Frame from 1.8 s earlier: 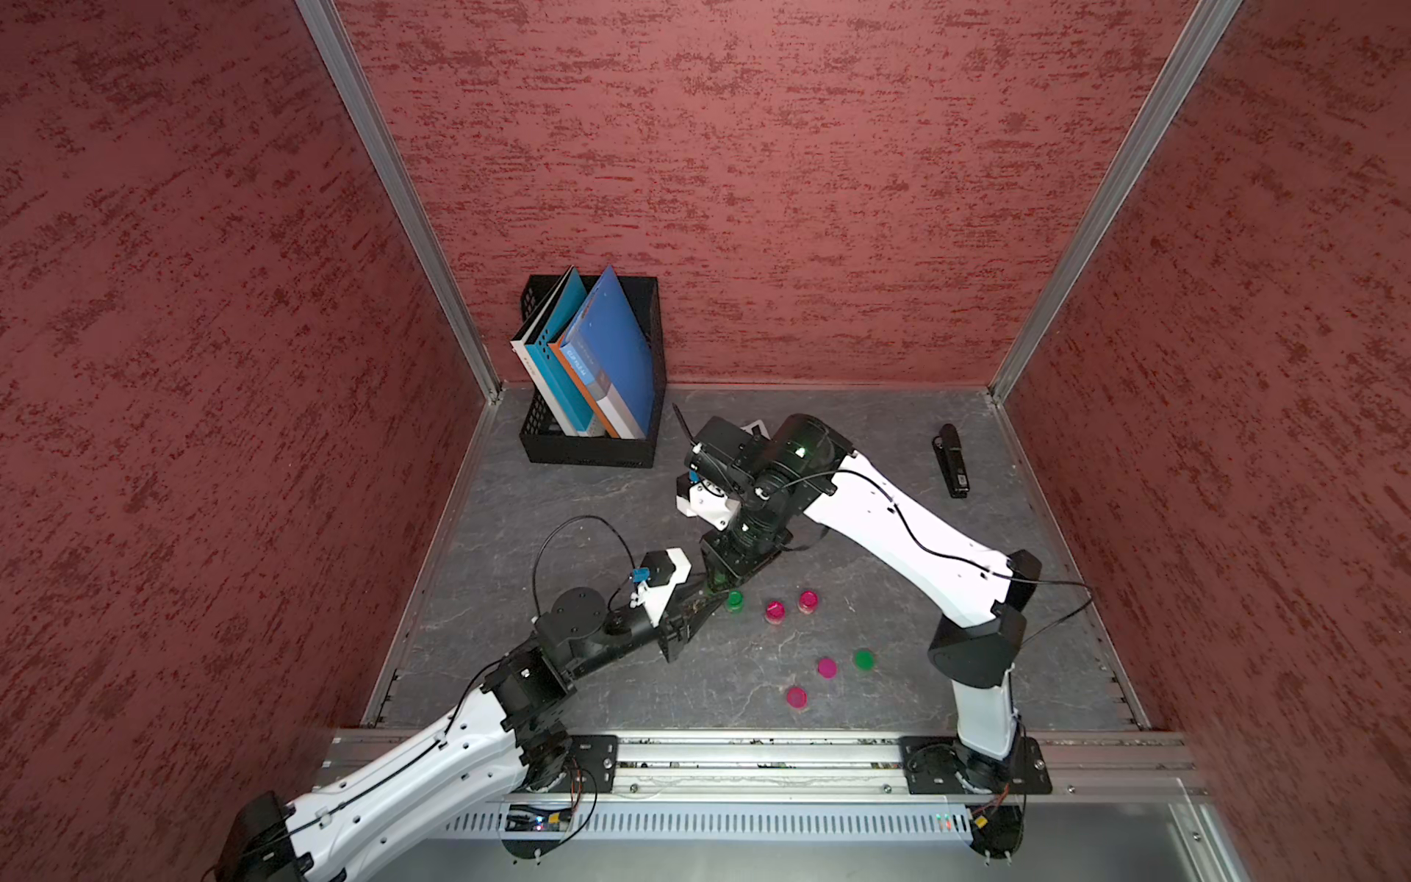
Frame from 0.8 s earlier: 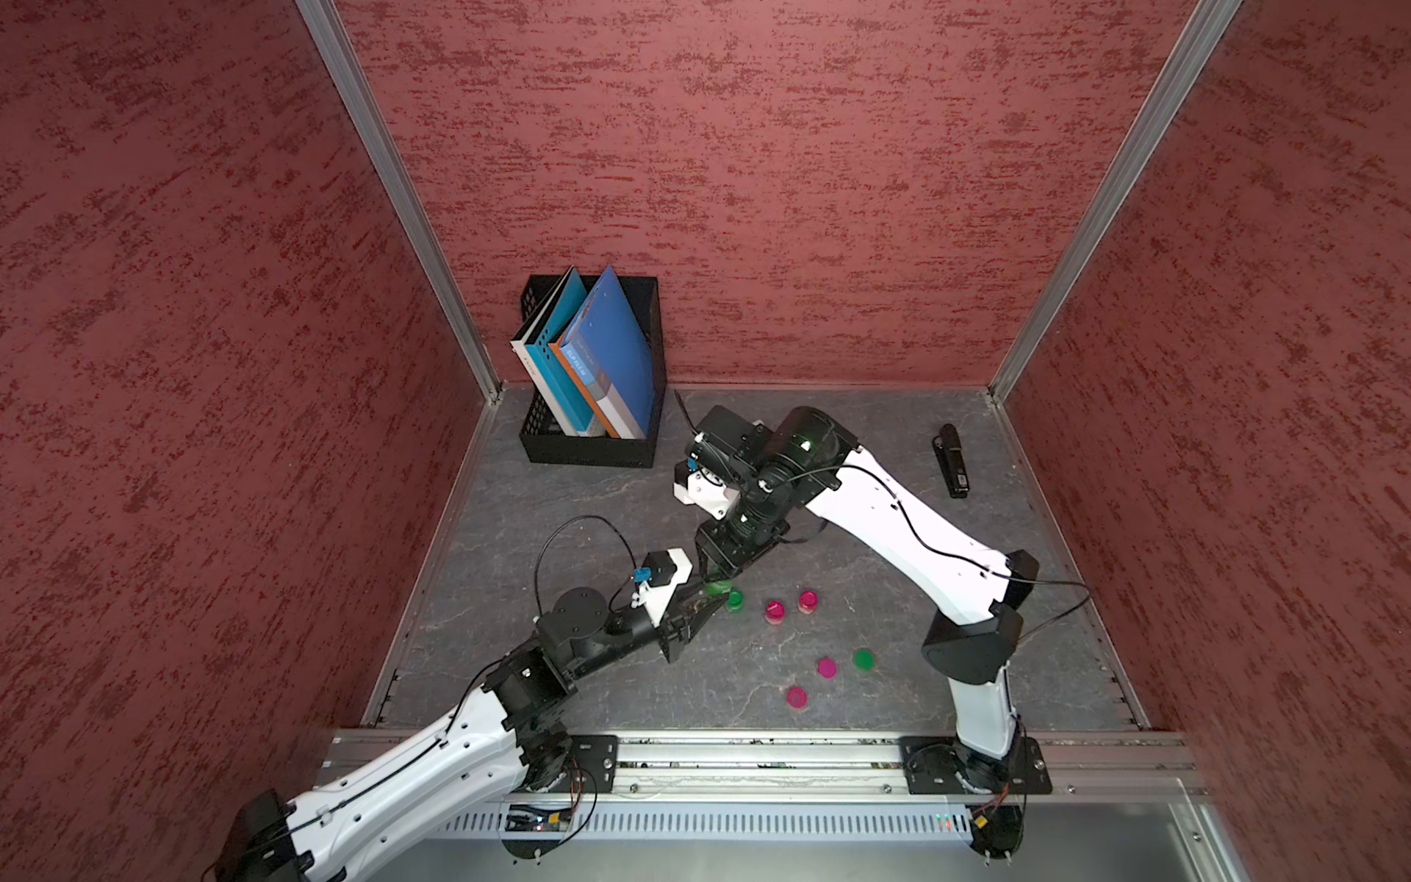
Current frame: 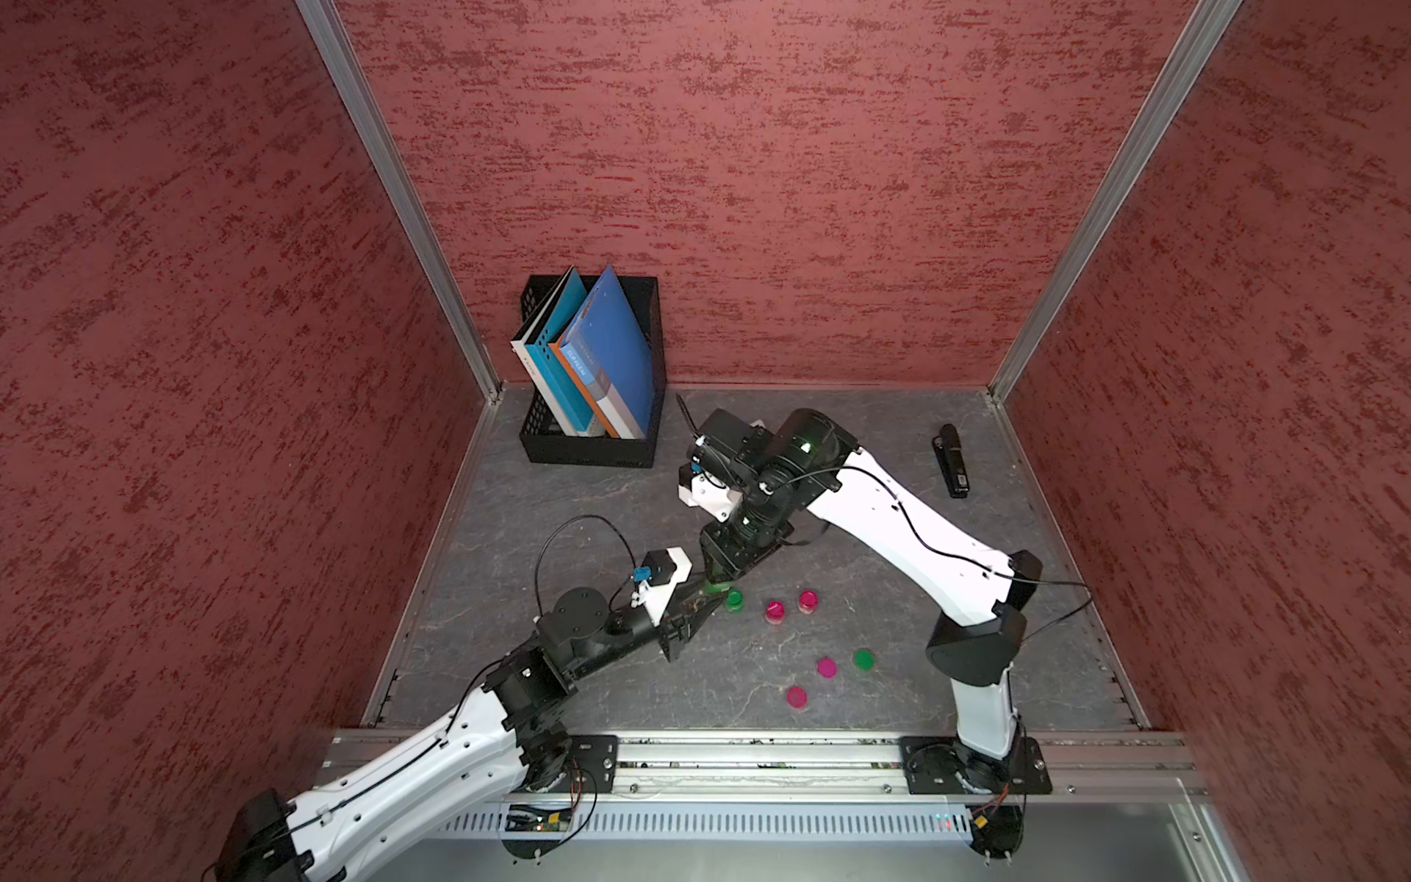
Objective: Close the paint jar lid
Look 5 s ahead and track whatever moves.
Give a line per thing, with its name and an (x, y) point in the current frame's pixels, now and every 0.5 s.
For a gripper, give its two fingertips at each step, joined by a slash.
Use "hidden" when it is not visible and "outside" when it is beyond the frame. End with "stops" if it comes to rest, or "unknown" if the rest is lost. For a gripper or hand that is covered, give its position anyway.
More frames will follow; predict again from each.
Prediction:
light green paint jar: (719, 591) (719, 589) (726, 589) (733, 589) hidden (728, 553) (717, 550) (700, 542) (706, 561) stops
light green lid: (719, 580) (719, 582) (726, 583) (733, 584) hidden (728, 549) (717, 546) (700, 536) (706, 557) stops
robot's left gripper: (715, 576)/(726, 593) (716, 577)/(727, 595) (719, 582)/(730, 599) (726, 581)/(738, 599) (727, 566)/(741, 584) (720, 547)/(737, 561) (718, 523)/(736, 536) (690, 531)/(707, 541) (701, 556)/(715, 571) stops
robot's right gripper: (714, 575)/(734, 561) (720, 582)/(736, 570) (725, 586)/(739, 576) (731, 591)/(746, 583) (731, 578)/(747, 574) (721, 554)/(737, 554) (705, 547)/(731, 549) (714, 534)/(746, 531) (688, 528)/(717, 514) (705, 554)/(726, 541) (711, 567)/(731, 555)

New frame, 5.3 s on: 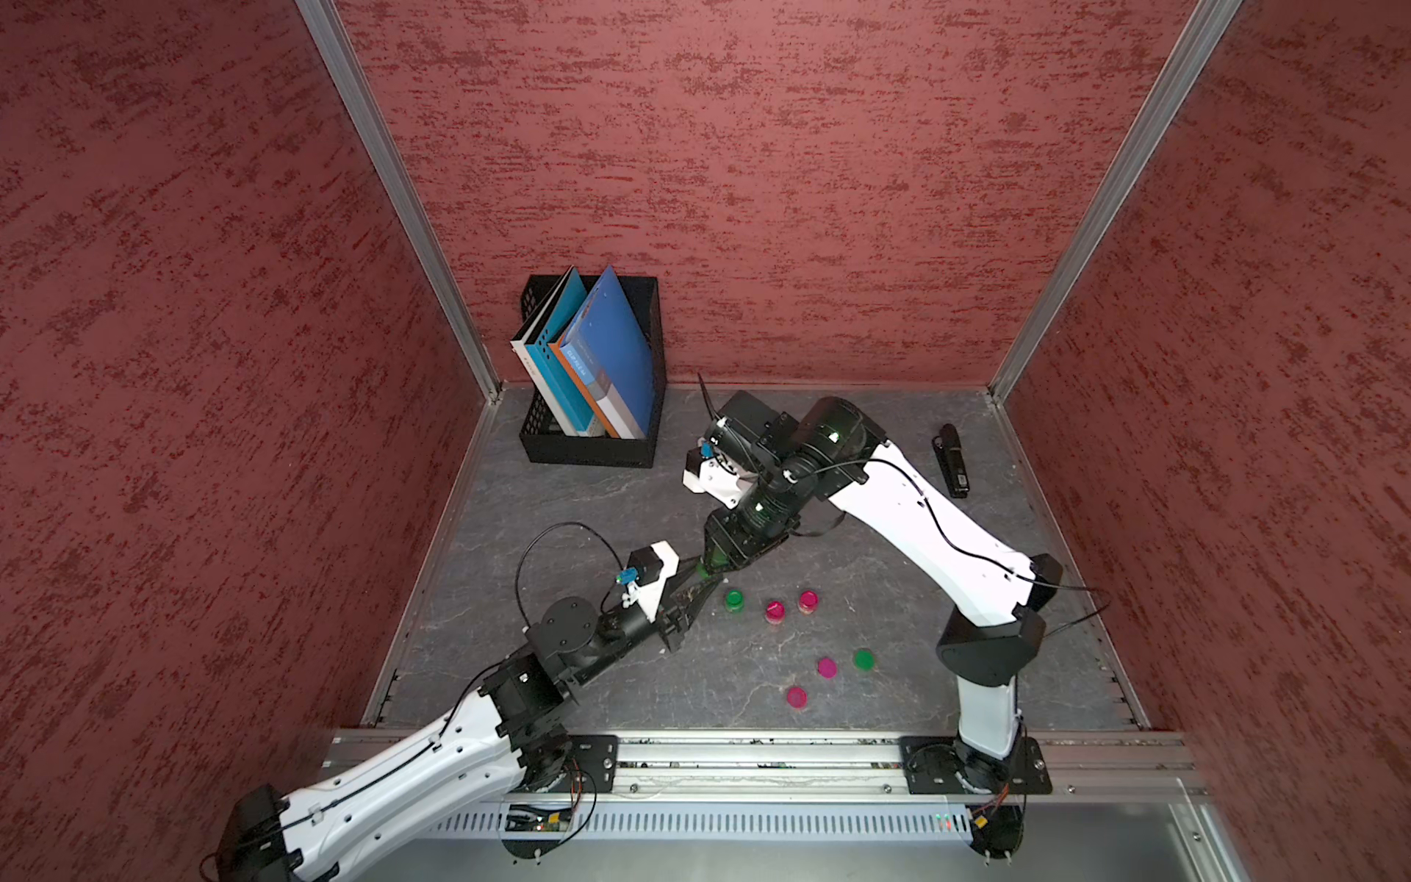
light green paint jar: (710, 569) (710, 569) (710, 571) (710, 571) (711, 561) (713, 551) (714, 540) (713, 528) (706, 539) (710, 548) (712, 552)
light green lid: (712, 564) (712, 564) (712, 567) (712, 567) (714, 556) (715, 546) (717, 536) (713, 522) (706, 534) (710, 544) (712, 548)
robot's left gripper: (707, 559)/(721, 575) (707, 559)/(721, 575) (707, 560)/(721, 576) (708, 561)/(721, 577) (708, 562)/(721, 578) (707, 554)/(722, 569) (711, 524)/(728, 537) (716, 508)/(733, 520) (700, 536)/(716, 548) (705, 542)/(721, 555) (709, 546)/(725, 559)
robot's right gripper: (711, 567)/(731, 555) (713, 567)/(730, 556) (715, 567)/(730, 559) (714, 567)/(732, 557) (715, 563)/(728, 556) (713, 559)/(727, 554) (715, 528)/(729, 527) (711, 527)/(738, 529) (721, 525)/(752, 518) (707, 550)/(740, 540) (706, 551)/(732, 542)

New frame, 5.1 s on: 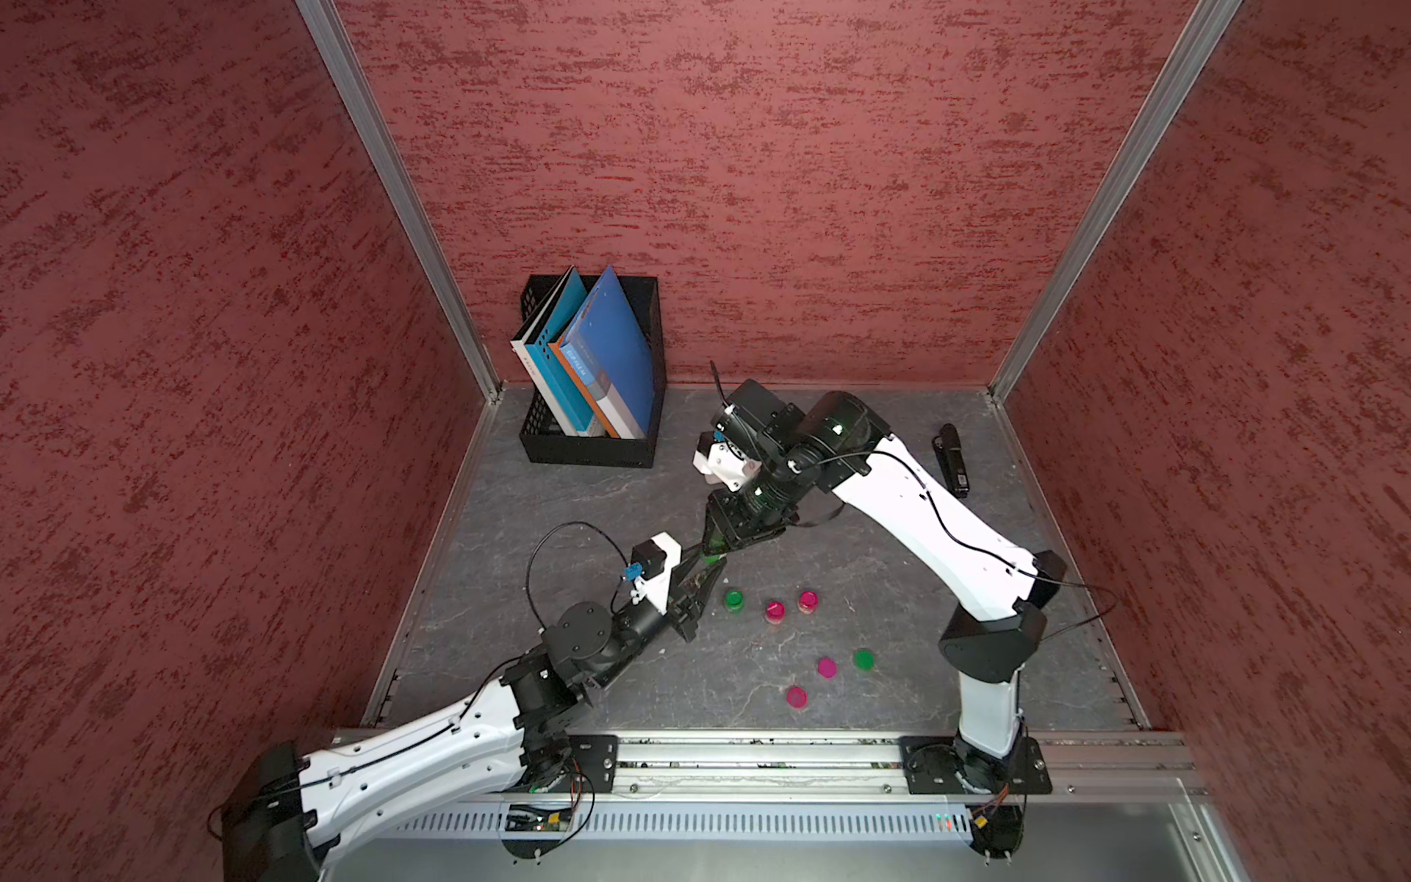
light green paint jar: (712, 553) (732, 529) (765, 516) (814, 529) (814, 529) (814, 529) hidden hidden hidden hidden hidden
light green lid: (712, 549) hidden hidden hidden hidden (814, 527) hidden hidden hidden hidden hidden
robot's left gripper: (709, 546)/(724, 560) (701, 542)/(728, 564) (689, 545)/(728, 568) (675, 543)/(718, 555) (675, 540)/(717, 553) (661, 537)/(706, 547) (618, 543)/(672, 540) (609, 556)/(662, 550) stops
robot's right gripper: (708, 550)/(727, 543) (709, 546)/(725, 541) (765, 501)/(782, 497) (815, 528)/(830, 527) (809, 529)/(826, 529) (806, 514)/(836, 513) (739, 590)/(774, 574) (724, 608)/(758, 592) (725, 610)/(748, 599) stops

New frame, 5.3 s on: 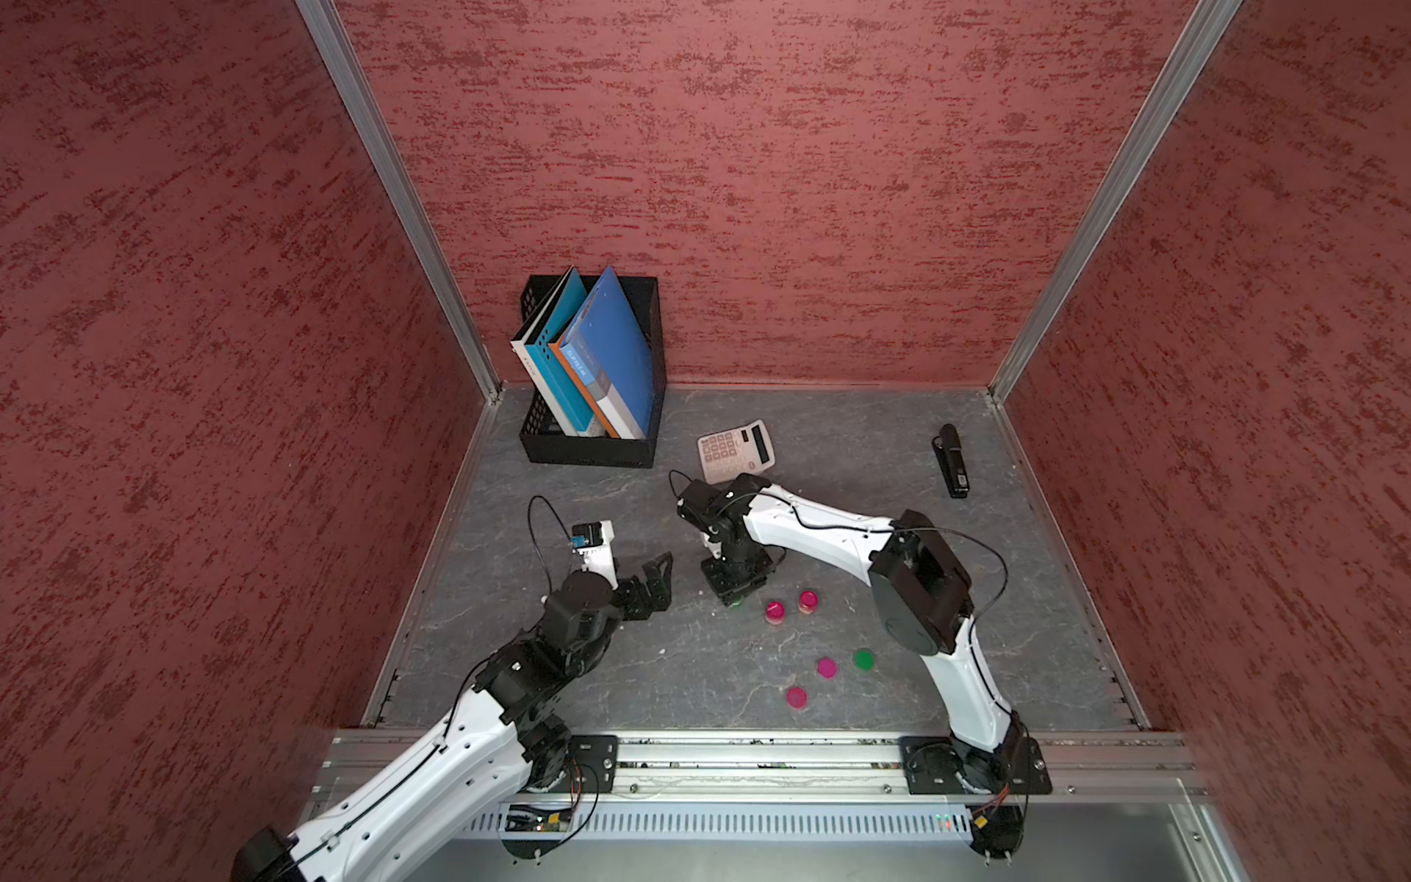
robot's left gripper: (618, 561)/(670, 557) (681, 552)/(726, 585) (725, 540)/(766, 583) (745, 551)/(764, 571) (744, 553)/(760, 570) (745, 554)/(761, 571) (745, 554)/(761, 571) (737, 555)/(754, 571) (729, 551)/(746, 566) stops
robot's right gripper: (730, 599)/(743, 593) (752, 549)/(765, 544) (755, 567)/(767, 562) (748, 565)/(761, 561) (745, 567)/(759, 562) (741, 568)/(761, 561) (733, 540)/(770, 529) (808, 516)/(852, 513) (850, 626)/(881, 626) (848, 661)/(876, 664) (842, 664)/(871, 666)

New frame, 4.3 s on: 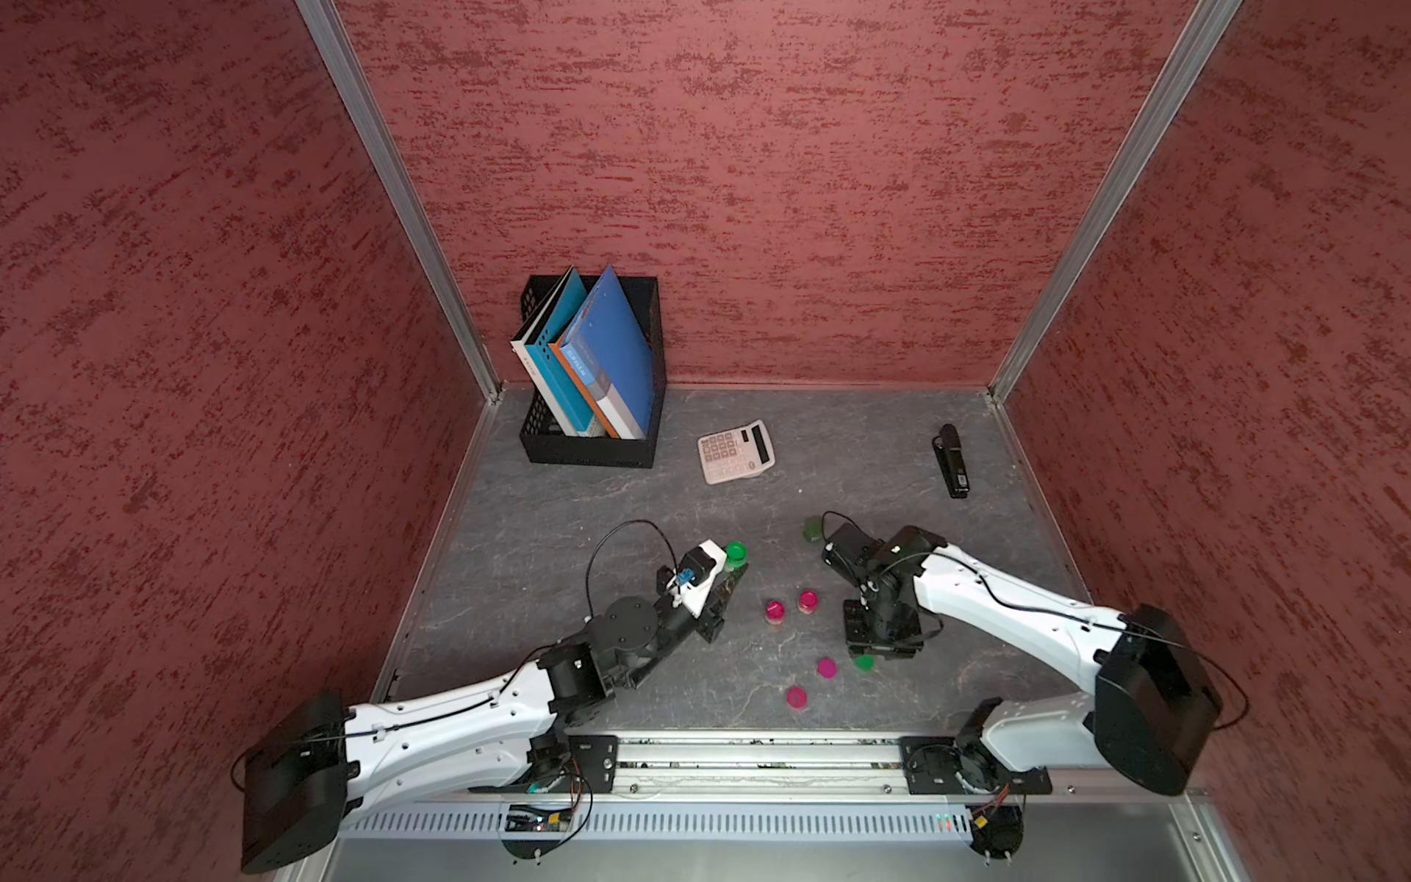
green paint jar: (736, 556) (734, 556) (736, 556) (736, 556) (736, 561) (740, 570) (752, 580) (760, 583) stops
green lid: (864, 659) (864, 659) (864, 659) (864, 659) hidden (802, 542) (791, 557) (777, 568) stops
robot's left gripper: (728, 550)/(745, 565) (726, 552)/(742, 567) (726, 551)/(743, 566) (727, 552)/(744, 566) (727, 553)/(743, 568) (731, 563)/(746, 579) (746, 579)/(760, 596) (756, 569)/(770, 587) stops
robot's right gripper: (855, 654)/(883, 656) (843, 664)/(872, 666) (844, 662)/(873, 664) (850, 665)/(877, 667) (852, 659)/(869, 660) (806, 560)/(822, 560) (780, 566)/(795, 563) (769, 579)/(784, 576) stops

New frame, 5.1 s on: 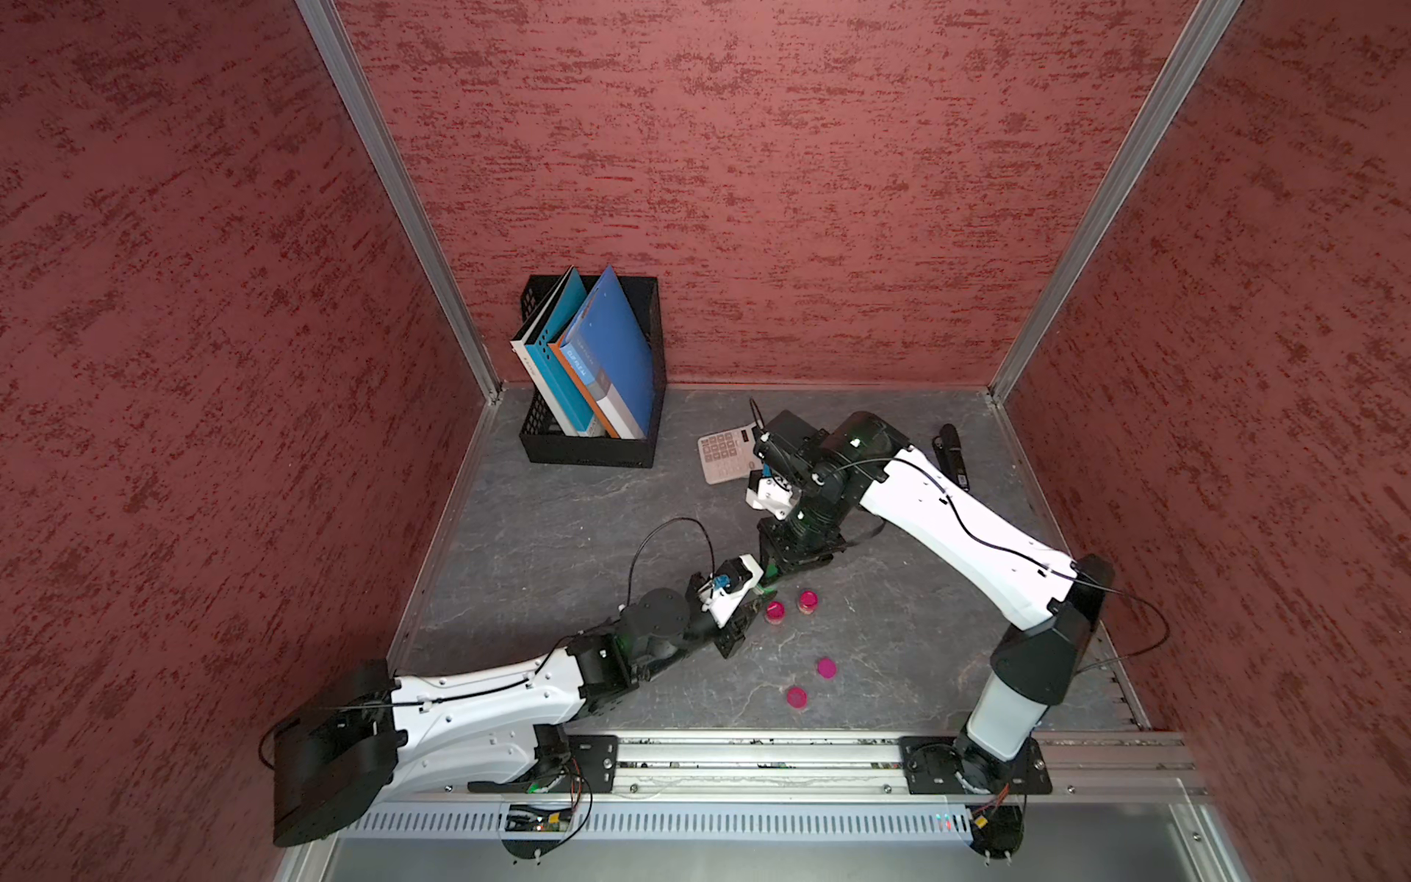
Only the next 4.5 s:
robot's right gripper: (766, 581)/(781, 577) (763, 585)/(781, 580) (747, 585)/(779, 577) (754, 563)/(794, 550) (768, 568)/(790, 556) (756, 587)/(778, 574) (751, 586)/(769, 574) stops

